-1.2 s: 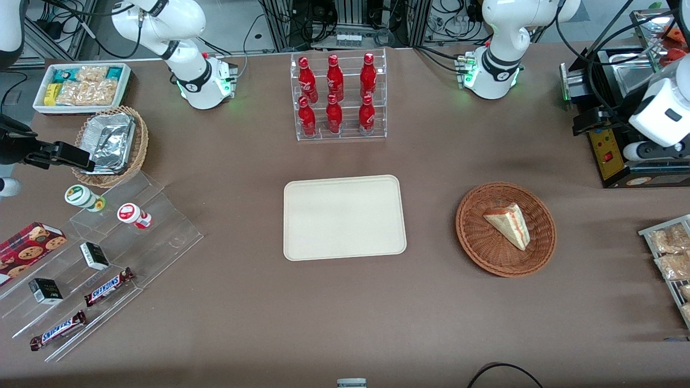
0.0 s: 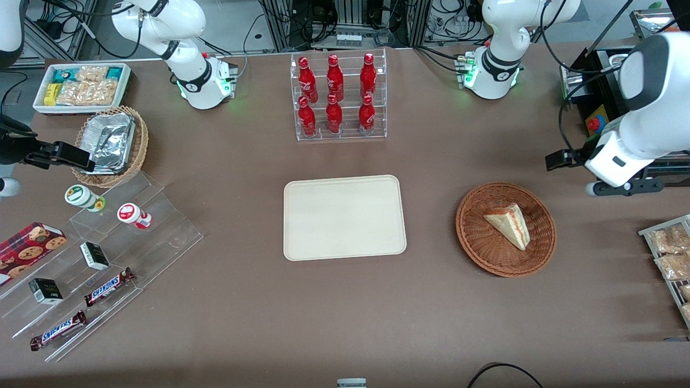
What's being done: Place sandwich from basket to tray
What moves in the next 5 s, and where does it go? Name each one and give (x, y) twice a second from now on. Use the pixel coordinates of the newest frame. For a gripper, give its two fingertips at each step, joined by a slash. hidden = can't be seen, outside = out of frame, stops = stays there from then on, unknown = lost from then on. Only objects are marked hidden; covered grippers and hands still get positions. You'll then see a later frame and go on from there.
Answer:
triangular sandwich: (509, 224) (509, 224) (509, 224) (509, 224) (509, 224) (509, 224) (509, 224) (507, 224) (505, 224) (472, 221) (426, 217)
gripper: (549, 167)/(587, 164) (534, 186)/(568, 183) (528, 203)/(558, 195) (526, 222)/(547, 202) (514, 228)/(533, 207) (508, 230)/(525, 208) (504, 226)/(520, 205) (505, 223)/(514, 210) (506, 221)/(510, 215) (488, 212)/(493, 208) (430, 200)/(435, 198)

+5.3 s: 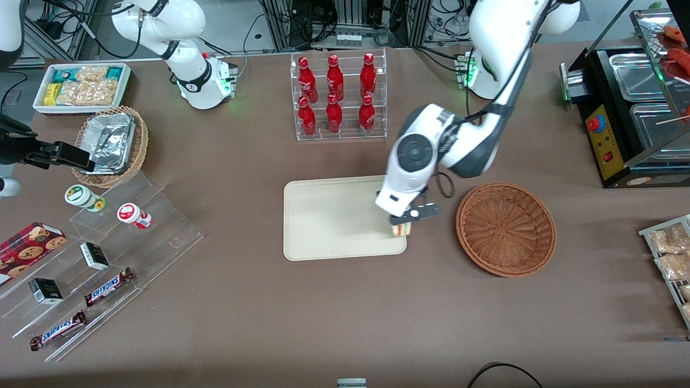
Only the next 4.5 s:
triangular sandwich: (399, 214) (380, 216) (361, 217) (343, 218) stops
gripper: (396, 200)/(401, 199) (352, 202)/(357, 201) (341, 206)/(345, 205) (341, 207)/(346, 206) (331, 210)/(352, 204) (326, 205)/(355, 197) (364, 208)/(397, 200) (440, 214)/(475, 209) (499, 193)/(536, 191) (536, 164)/(575, 162)

